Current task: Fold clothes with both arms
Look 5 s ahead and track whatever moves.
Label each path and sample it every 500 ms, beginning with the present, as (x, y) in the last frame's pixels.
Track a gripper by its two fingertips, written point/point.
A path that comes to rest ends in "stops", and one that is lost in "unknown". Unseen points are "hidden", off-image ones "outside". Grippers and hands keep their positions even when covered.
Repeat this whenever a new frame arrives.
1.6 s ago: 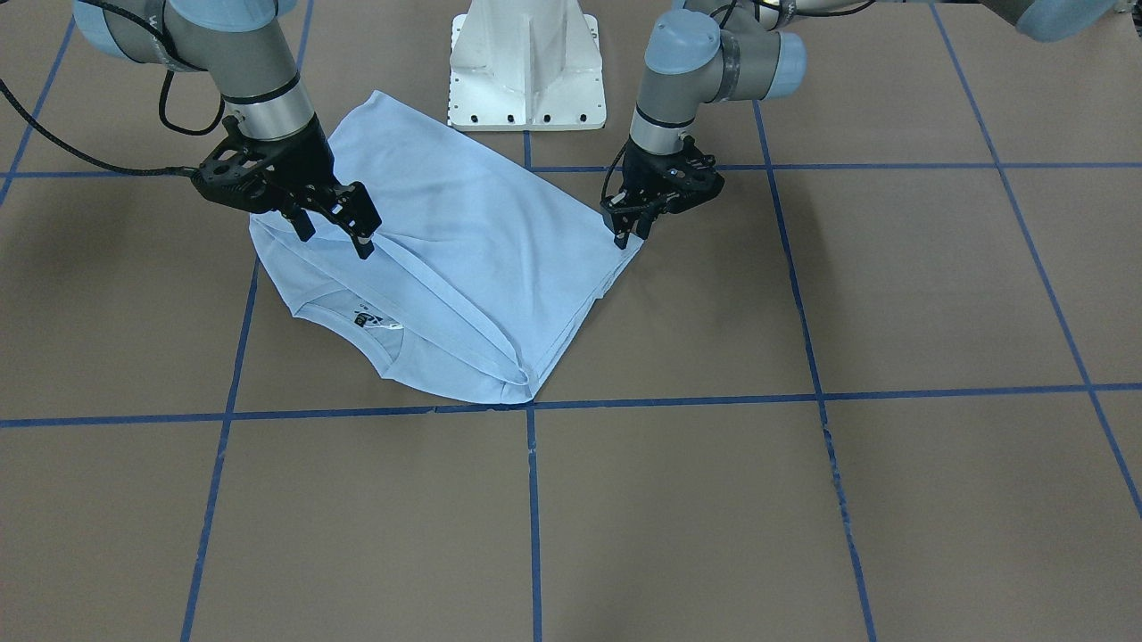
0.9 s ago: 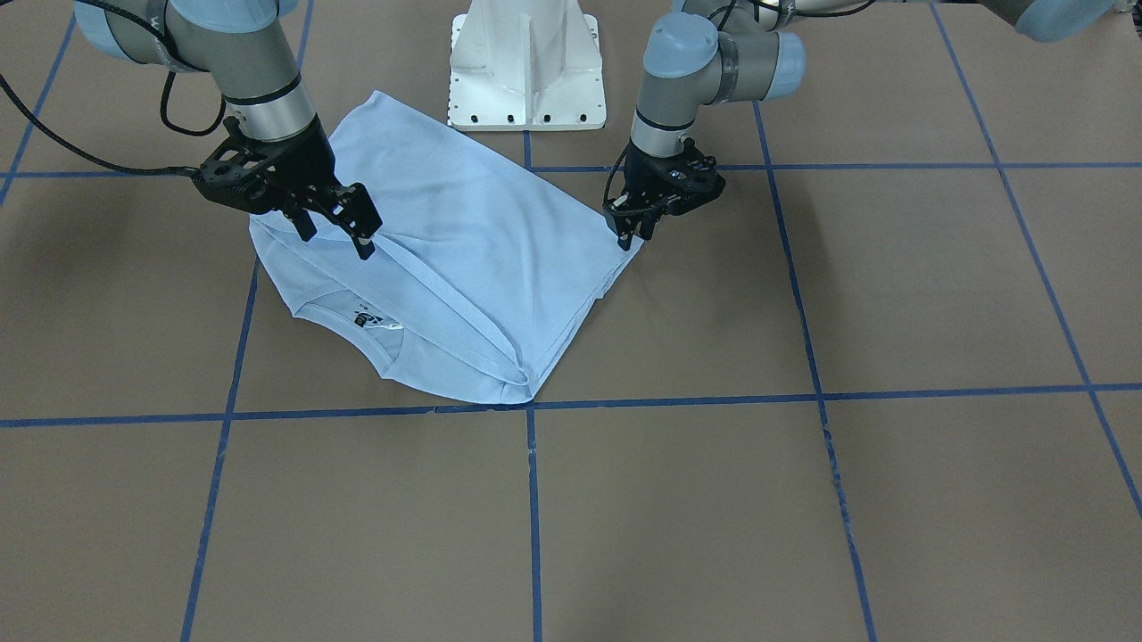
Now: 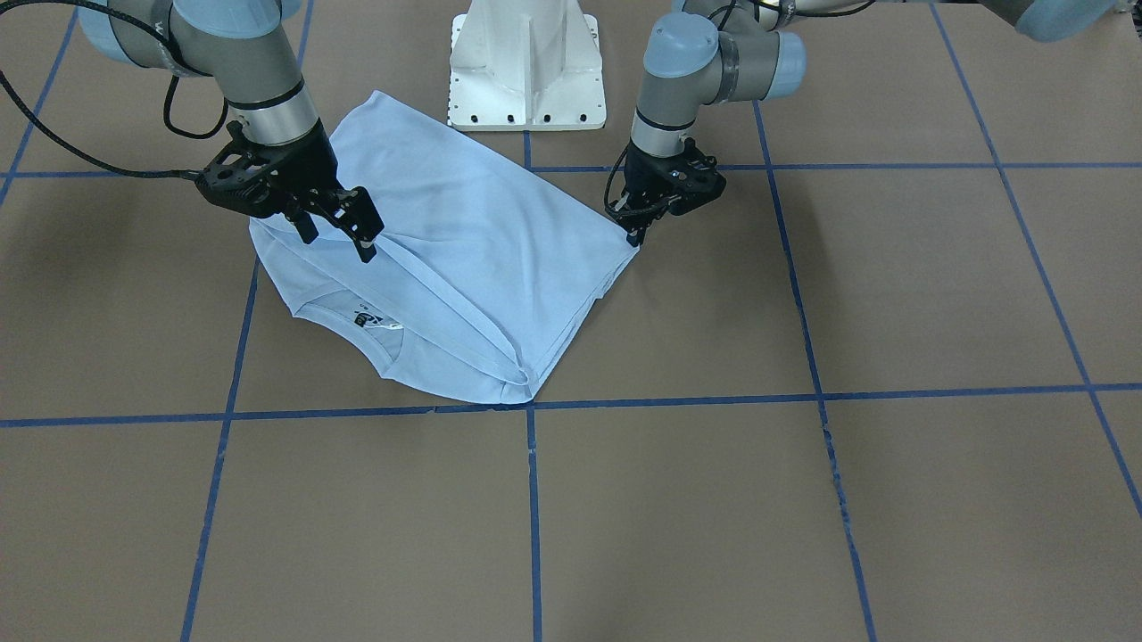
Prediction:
light blue T-shirt: (446, 255) (466, 282) (487, 310) (503, 337) (516, 364) (530, 391) stops
robot's left gripper: (634, 247)/(633, 248) (668, 288)/(667, 288) (658, 397)/(657, 398) (674, 517)/(673, 517) (690, 539)/(678, 545) (704, 491)/(684, 499) (702, 482)/(681, 490) stops
robot's right gripper: (369, 263)/(315, 246) (369, 265)/(316, 249) (383, 266)/(330, 254) (396, 263)/(344, 254) (415, 256)/(363, 248) (460, 229)/(409, 225) (465, 242)/(421, 241) (472, 251)/(432, 251) (469, 258)/(433, 258) (462, 260)/(443, 260) (452, 259)/(452, 259)

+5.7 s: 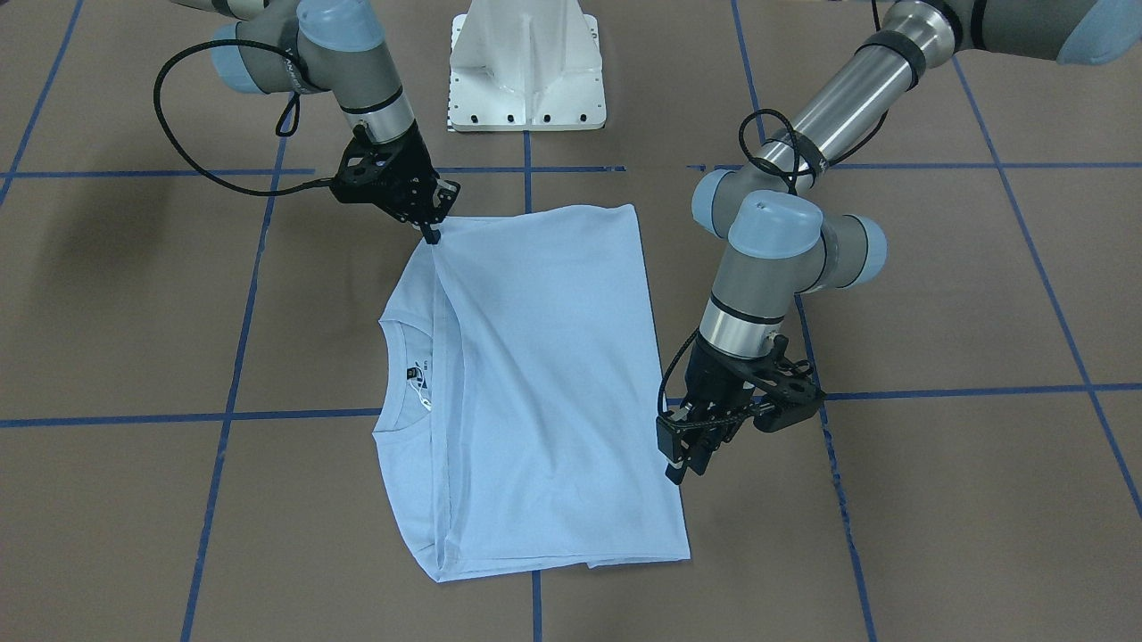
robot's left gripper: (695, 474)/(675, 483) (691, 471)/(669, 479) (691, 462)/(669, 471) (690, 460)/(668, 469) (687, 457)/(665, 466) (687, 455)/(665, 464) (689, 455)/(666, 464) (685, 452)/(663, 461) (624, 345)/(603, 352) (600, 215)/(579, 222) (614, 201)/(594, 209)
robot's right gripper: (436, 246)/(436, 246) (429, 237)/(428, 237) (448, 235)/(409, 234) (448, 240)/(412, 234) (447, 246)/(415, 236) (447, 248)/(414, 237) (441, 247)/(425, 241) (437, 239)/(435, 239) (423, 225)/(421, 224) (415, 221)/(413, 220) (416, 219)/(414, 219)

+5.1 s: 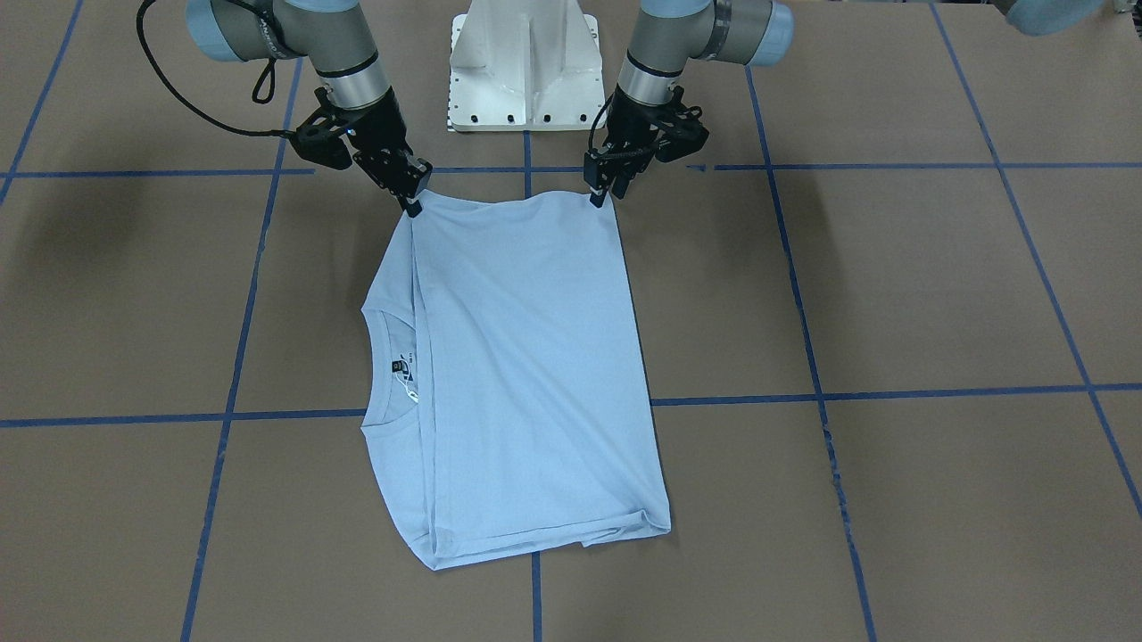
light blue T-shirt: (516, 380) (516, 380) (516, 380) (516, 380) (516, 380) (510, 353) (498, 294) (497, 309) (501, 350) stops
robot's left gripper: (614, 200)/(594, 208) (611, 195)/(591, 202) (609, 193)/(591, 200) (603, 199)/(596, 201) (595, 190)/(594, 190) (589, 130)/(588, 131) (589, 104)/(589, 105) (616, 188)/(615, 188) (634, 280)/(633, 280) (670, 419)/(666, 421) (720, 440)/(670, 453)
robot's right gripper: (416, 219)/(414, 219) (416, 219)/(414, 219) (416, 219)/(414, 218) (416, 219)/(414, 218) (417, 217)/(415, 217) (410, 174)/(408, 173) (403, 130)/(401, 130) (414, 206)/(412, 206) (415, 309)/(413, 308) (423, 409)/(415, 405) (382, 492)/(324, 474)

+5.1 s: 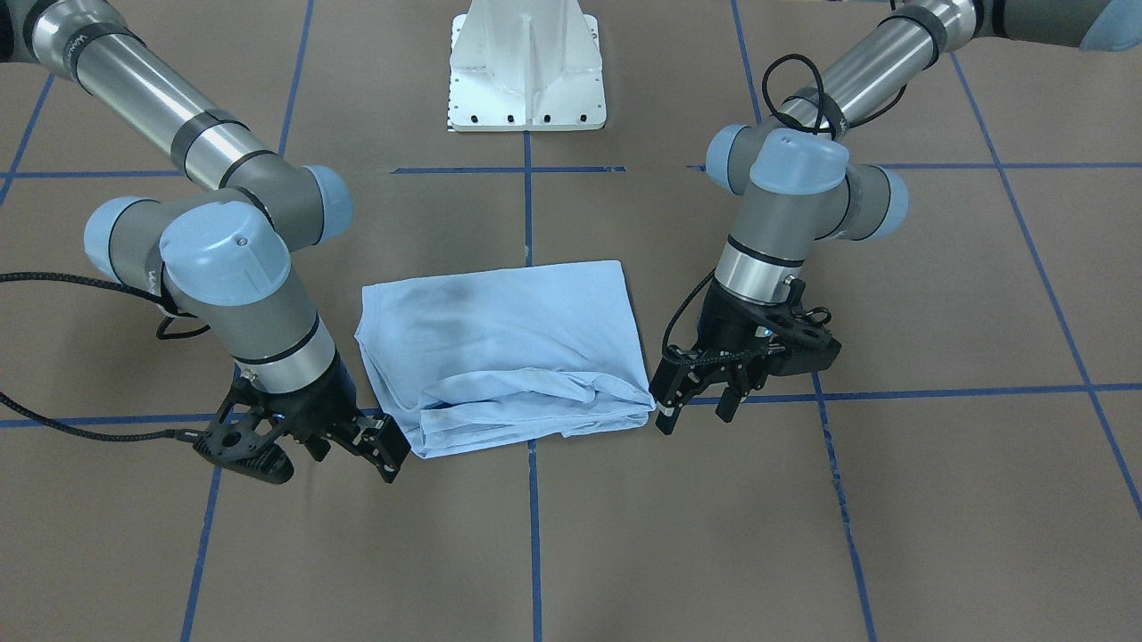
robot's left gripper: (722, 427)/(667, 439) (709, 394)/(653, 398) (706, 390)/(651, 394) (705, 389)/(650, 394) (697, 384)/(644, 390) (632, 347)/(582, 352) (577, 333)/(562, 334) (570, 347)/(569, 347) (594, 402)/(593, 402) (651, 496)/(650, 496) (743, 527)/(742, 527)
robot's right gripper: (388, 485)/(324, 466) (441, 393)/(409, 387) (456, 364)/(456, 364) (461, 411)/(461, 411) (416, 500)/(416, 500) (370, 523)/(370, 523) (334, 505)/(334, 505) (320, 492)/(320, 492) (314, 496)/(314, 496) (307, 500)/(307, 500) (229, 518)/(229, 518)

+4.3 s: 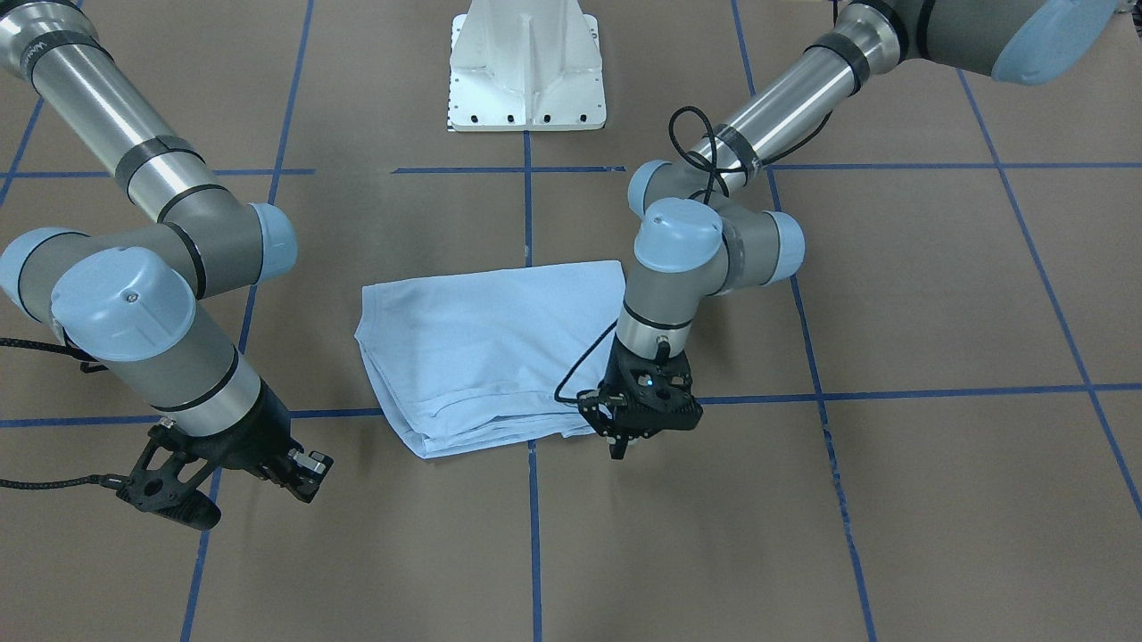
robot's left gripper: (616, 456)/(615, 456) (694, 524)/(694, 524) (825, 510)/(825, 510) (1020, 429)/(1011, 426) outside/(1114, 336) outside/(1139, 271) outside/(1138, 254) outside outside outside outside
robot's right gripper: (310, 499)/(310, 499) (284, 508)/(284, 508) (128, 522)/(128, 522) outside outside outside outside outside outside outside outside

